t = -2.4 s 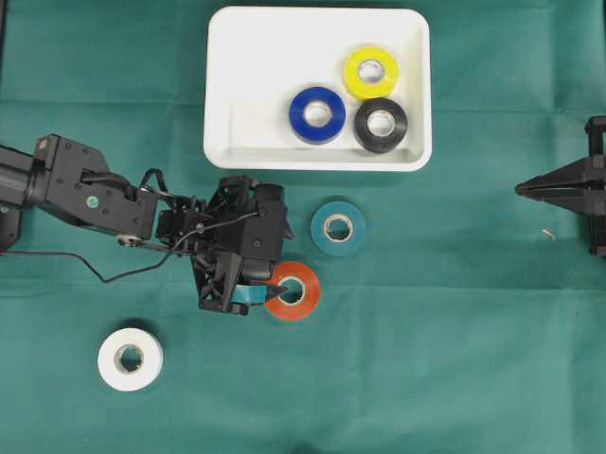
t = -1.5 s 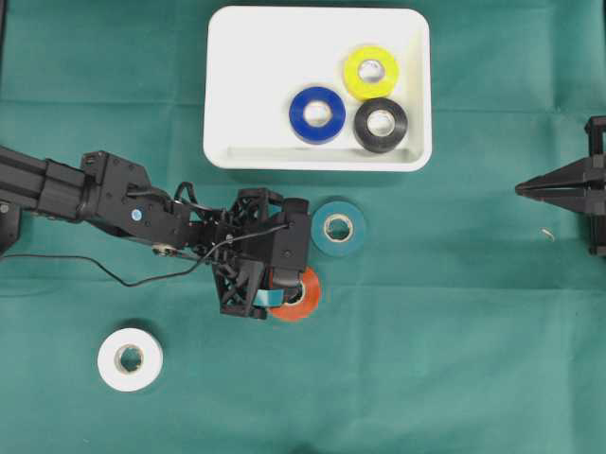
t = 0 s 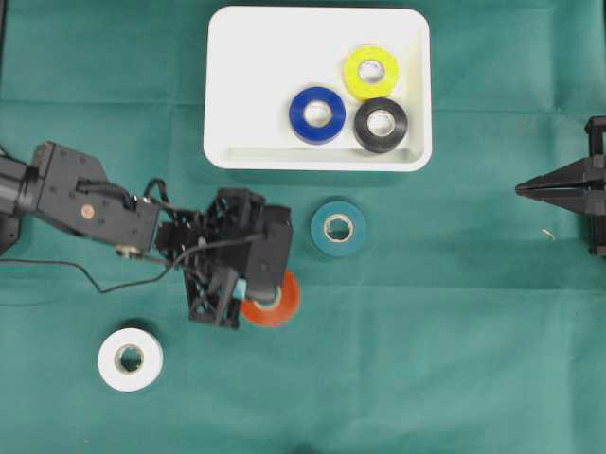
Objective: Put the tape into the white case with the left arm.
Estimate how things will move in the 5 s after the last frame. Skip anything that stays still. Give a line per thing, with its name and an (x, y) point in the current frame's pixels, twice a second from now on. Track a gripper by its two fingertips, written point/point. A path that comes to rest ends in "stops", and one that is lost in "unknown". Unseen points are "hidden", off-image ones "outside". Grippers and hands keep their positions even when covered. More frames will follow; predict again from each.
red tape roll: (269, 296) (250, 219) (247, 145) (247, 108) (254, 108) stops
robot's left gripper: (279, 265)/(275, 283) (252, 187)/(252, 205) (246, 106)/(248, 123) (243, 80)/(247, 96) (242, 70)/(250, 107) (232, 69)/(243, 122) (191, 105)/(196, 163) (152, 145)/(151, 206) (122, 152)/(119, 212) (121, 153)/(119, 212) (171, 171)/(166, 230)

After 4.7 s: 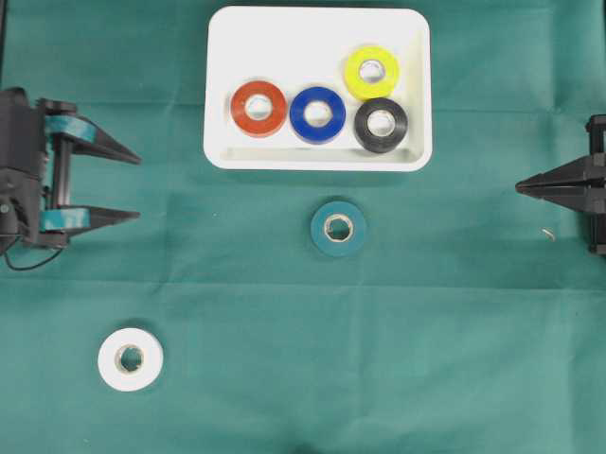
teal tape roll: (338, 228) (338, 228) (338, 228) (338, 228) (338, 228) (338, 228) (337, 229) (332, 236) (327, 238) (320, 204) (312, 144)
robot's left gripper: (136, 158)/(133, 217) (210, 188)/(204, 246) (278, 210)/(271, 266) (324, 230)/(316, 285) (343, 238)/(335, 291) (344, 233)/(337, 285) (340, 249)/(338, 266) (337, 253)/(335, 269) (330, 251)/(327, 268) (326, 218)/(324, 235) (318, 129)/(319, 146)

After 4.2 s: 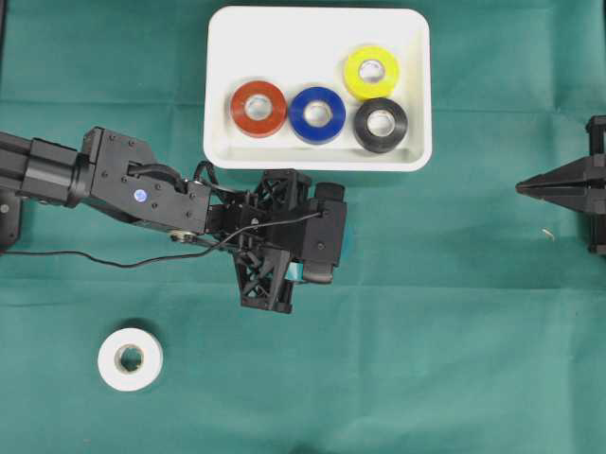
teal tape roll: (325, 239) (317, 179) (309, 119) (301, 60) (310, 60) stops
robot's left gripper: (327, 250)/(324, 268) (323, 175)/(323, 192) (311, 95)/(312, 111) (308, 70)/(310, 86) (306, 55)/(311, 108) (272, 63)/(277, 118) (227, 100)/(227, 158) (171, 110)/(171, 169) (141, 119)/(142, 179) (140, 157)/(133, 216) (110, 205)/(90, 264)

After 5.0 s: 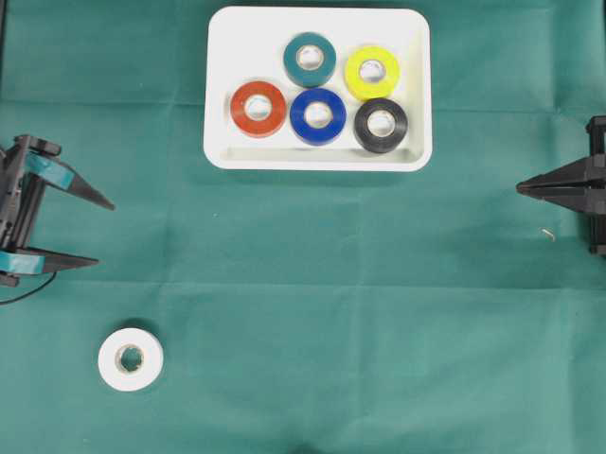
white tape roll: (130, 359) (130, 359) (130, 359) (130, 359) (130, 359) (130, 359) (139, 358) (168, 310) (202, 247) (229, 182) (243, 113)
robot's left gripper: (109, 205)/(89, 265) (102, 221)/(78, 279) (125, 269)/(94, 320) (152, 300)/(119, 349) (162, 308)/(131, 355) (164, 317)/(136, 359) (158, 334)/(148, 349) (163, 345)/(152, 360) (202, 263)/(196, 280) (241, 127)/(242, 145) (252, 48)/(256, 64)

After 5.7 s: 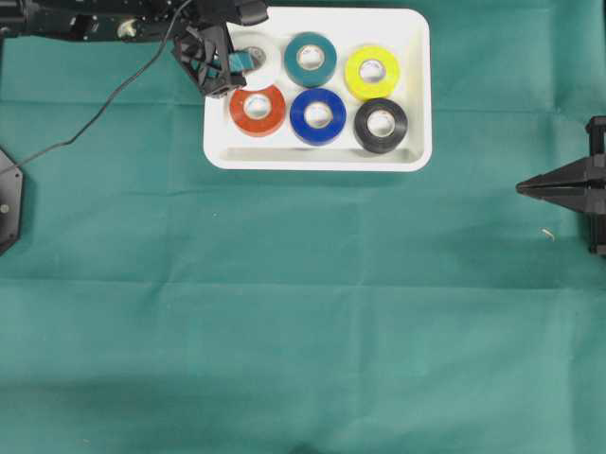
robot's left gripper: (245, 15)/(260, 64) (238, 42)/(250, 100) (245, 144)/(244, 205) (238, 199)/(231, 260) (232, 196)/(224, 258) (199, 187)/(190, 251) (173, 178)/(163, 245) (151, 171)/(141, 240) (140, 169)/(129, 238) (130, 164)/(118, 235) (109, 158)/(97, 228)

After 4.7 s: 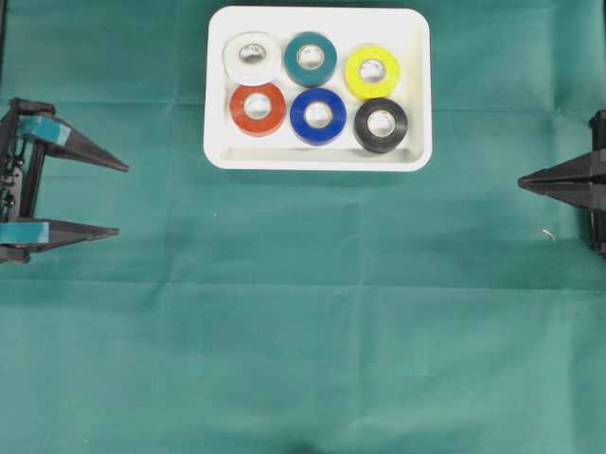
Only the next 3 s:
robot's left gripper: (123, 163)/(111, 234) (99, 144)/(92, 214) (87, 133)/(85, 201) (83, 137)/(81, 203) stops

